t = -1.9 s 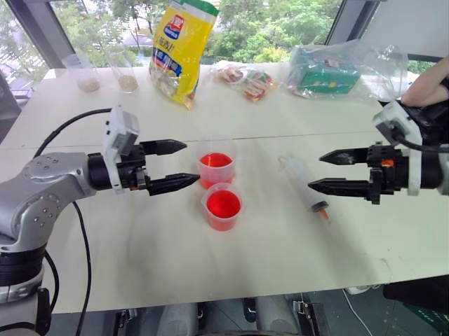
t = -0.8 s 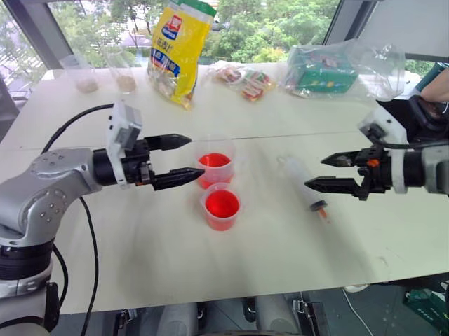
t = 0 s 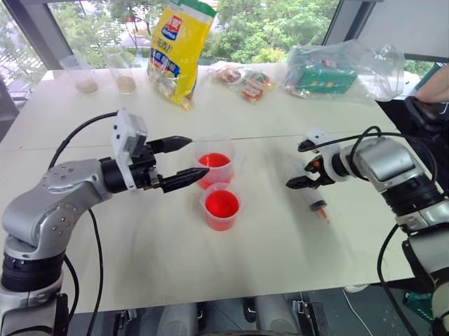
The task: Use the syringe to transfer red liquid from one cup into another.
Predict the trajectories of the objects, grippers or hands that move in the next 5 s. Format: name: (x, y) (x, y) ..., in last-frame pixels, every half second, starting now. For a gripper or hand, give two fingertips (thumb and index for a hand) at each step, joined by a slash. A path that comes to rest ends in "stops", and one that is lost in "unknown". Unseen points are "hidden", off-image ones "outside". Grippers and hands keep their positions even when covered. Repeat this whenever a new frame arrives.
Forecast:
clear plastic syringe: (304, 186) (299, 154) (257, 105) (221, 110) (211, 135) (209, 139) (208, 141) (208, 142) (208, 141) (207, 139) (206, 137)
left gripper: (193, 140)/(210, 169) (180, 125)/(199, 153) (170, 107)/(190, 133) (171, 99)/(190, 126) (186, 103)/(204, 131) (200, 111)/(218, 139) (204, 112)/(225, 138) (208, 115)/(215, 123) (209, 113)/(212, 116) (207, 107)/(210, 111) (205, 103)/(209, 106)
right gripper: (286, 185)/(304, 169) (283, 153)/(296, 144) (240, 98)/(258, 92) (205, 103)/(225, 94) (197, 132)/(215, 121) (195, 140)/(213, 125) (194, 143)/(213, 128) stops

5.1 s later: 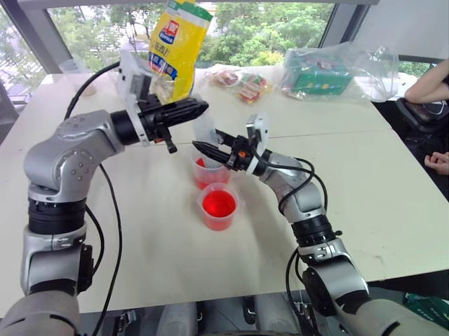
clear plastic syringe: (206, 137) (204, 135) (212, 111) (211, 120) (208, 155) (210, 156) (213, 157) (213, 158) (213, 158) (231, 139) (262, 116)
left gripper: (205, 102)/(209, 106) (190, 99)/(210, 126) (159, 106)/(178, 128) (159, 95)/(178, 117) (172, 92)/(186, 116) (187, 94)/(199, 114) (207, 104)/(211, 111) (208, 110)/(212, 114) (206, 108)/(210, 114) (186, 99)/(200, 122) (174, 117)/(189, 141)
right gripper: (192, 142)/(210, 128) (190, 141)/(208, 126) (196, 112)/(216, 99) (192, 130)/(217, 111) (192, 162)/(213, 144) (193, 162)/(214, 144) (196, 162)/(218, 144) (195, 159)/(216, 141) (194, 156)/(215, 139) (213, 134)/(234, 122) (246, 107)/(264, 103)
human hand: (434, 153)/(426, 157) (434, 152)/(427, 156) (436, 149)/(428, 154) (435, 149)/(427, 154) (435, 149)/(428, 154) (437, 151)/(429, 156) (439, 152)/(431, 157) (440, 153)/(432, 157) (439, 154)/(431, 159) (438, 153)/(431, 158) (441, 154)/(437, 160)

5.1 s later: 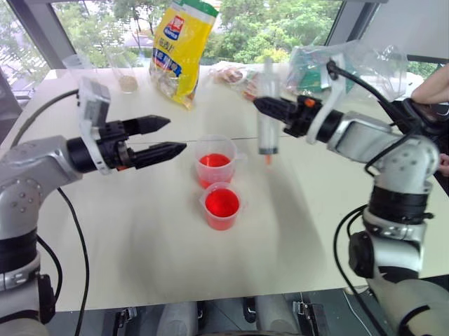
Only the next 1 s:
clear plastic syringe: (268, 112) (295, 183) (283, 186)
left gripper: (171, 120)/(187, 145) (177, 145)/(194, 170) (177, 149)/(196, 176)
right gripper: (253, 102)/(270, 99) (278, 174)/(290, 169) (274, 172)/(286, 168)

